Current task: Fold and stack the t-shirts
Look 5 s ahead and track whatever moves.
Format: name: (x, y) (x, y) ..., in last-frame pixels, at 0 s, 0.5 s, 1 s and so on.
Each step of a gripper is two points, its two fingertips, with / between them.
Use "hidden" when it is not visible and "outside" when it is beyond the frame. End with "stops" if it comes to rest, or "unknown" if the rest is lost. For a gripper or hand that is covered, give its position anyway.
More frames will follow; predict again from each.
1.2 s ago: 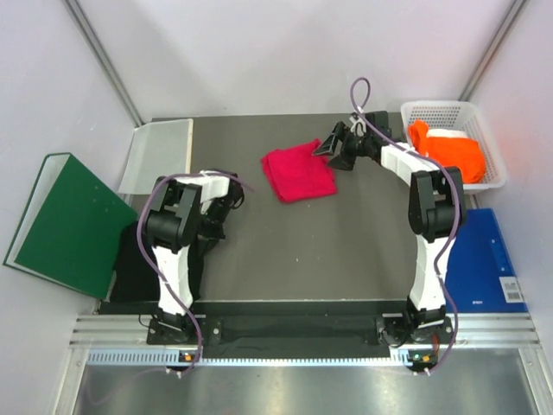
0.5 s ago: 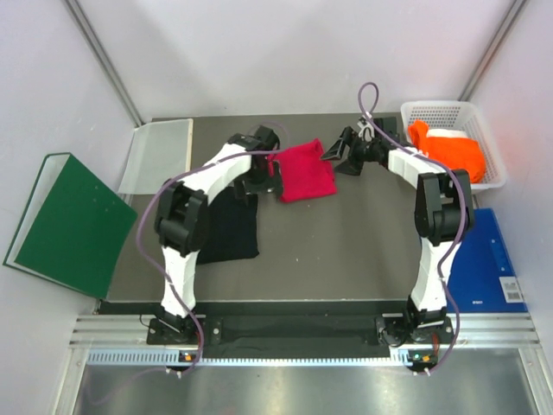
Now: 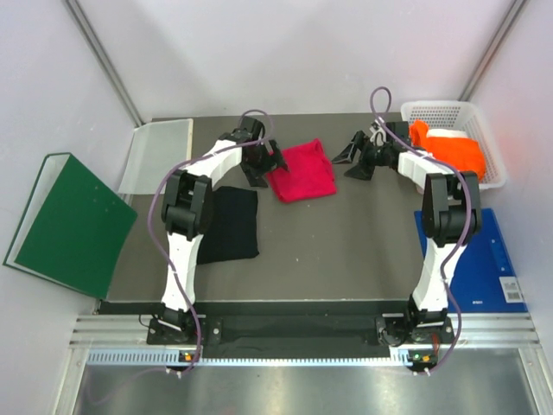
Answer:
red t-shirt: (299, 172) (303, 173) (299, 174) (273, 179) (249, 199) (235, 218) (221, 221) (213, 223) stops
robot's left gripper: (268, 185)/(288, 171) (272, 187)/(288, 176) (285, 186)/(285, 185) (263, 175)/(263, 175) (236, 195)/(236, 195) (214, 228)/(214, 228) (196, 227)/(197, 227) (174, 236)/(203, 225) (209, 190)/(211, 189) (267, 202)/(267, 202) (254, 228)/(254, 228)
robot's right gripper: (333, 162)/(345, 173) (339, 159)/(350, 171) (341, 163)/(353, 175) (341, 173)/(352, 185) (341, 177)/(352, 189) (341, 177)/(352, 189) (340, 178)/(352, 189) (340, 180)/(352, 192) (340, 182)/(352, 194) stops

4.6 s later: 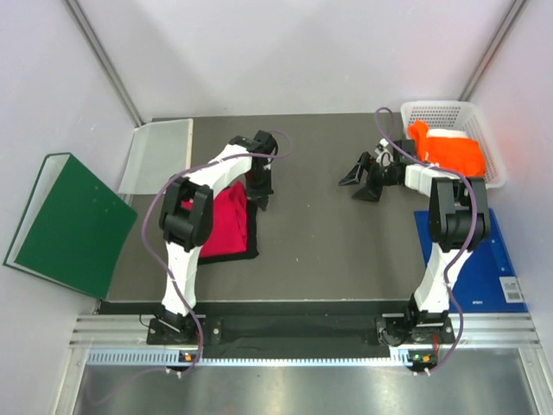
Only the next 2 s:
red t-shirt: (213, 223) (213, 224) (176, 230) (161, 232) (162, 233)
black t-shirt: (214, 226) (213, 227) (180, 233) (167, 235) (168, 237)
robot's left gripper: (265, 209)/(265, 209) (251, 231)/(251, 231) (210, 240)/(210, 240) (189, 243)/(203, 238) (212, 193)/(240, 186)
robot's right gripper: (340, 184)/(352, 196) (339, 184)/(353, 197) (339, 183)/(354, 197) (339, 183)/(354, 197) (348, 184)/(368, 194)

